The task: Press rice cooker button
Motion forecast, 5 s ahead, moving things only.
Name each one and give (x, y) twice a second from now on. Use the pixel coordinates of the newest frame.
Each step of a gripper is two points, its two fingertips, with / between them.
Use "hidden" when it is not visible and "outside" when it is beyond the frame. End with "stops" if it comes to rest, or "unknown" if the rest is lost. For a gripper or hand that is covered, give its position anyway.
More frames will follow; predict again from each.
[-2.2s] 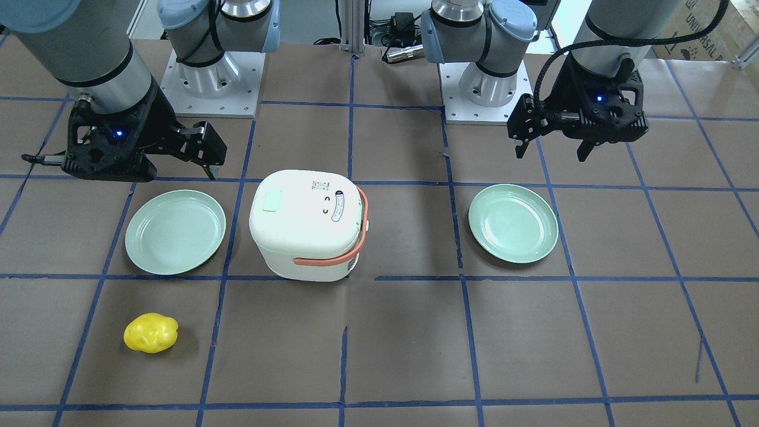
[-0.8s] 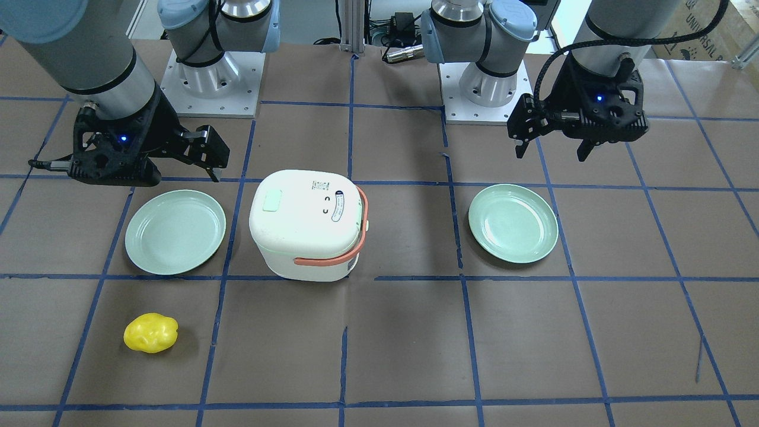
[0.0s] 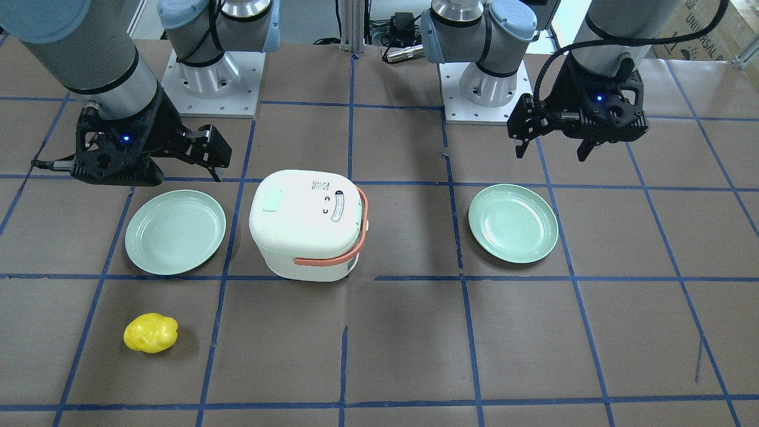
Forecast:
robot's right gripper: (218, 176)/(158, 176) (219, 176)/(159, 175) (222, 176)/(162, 175) (240, 175)/(180, 172) (249, 174)/(190, 170) (272, 171)/(214, 169) (286, 170)/(248, 169) (274, 172)/(273, 172) (275, 175)/(274, 175) stops

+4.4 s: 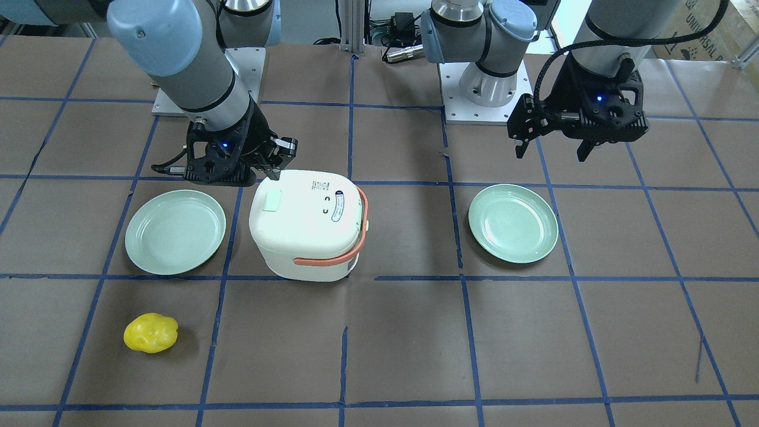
robot's right gripper: (275, 173)/(275, 173) (276, 177)/(276, 177) (276, 183)/(275, 183) (275, 190)/(274, 190) (272, 193)/(272, 193) (269, 194)/(269, 194) (270, 193)/(270, 193) (272, 195)/(271, 195) (272, 196)/(272, 196) (272, 196)/(271, 196) (272, 195)/(260, 195)

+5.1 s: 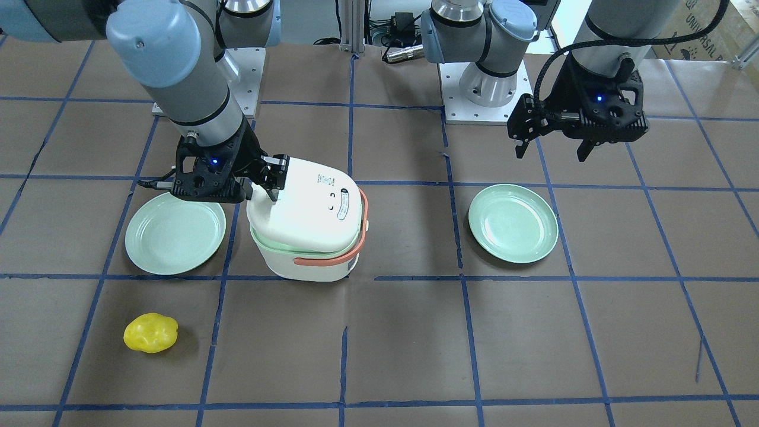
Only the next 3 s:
robot's right gripper: (272, 195)/(253, 194) (257, 187)/(205, 187) (232, 191)/(172, 193) (225, 193)/(166, 194) (215, 194)/(155, 194) (209, 185)/(148, 184) (211, 182)/(150, 180)

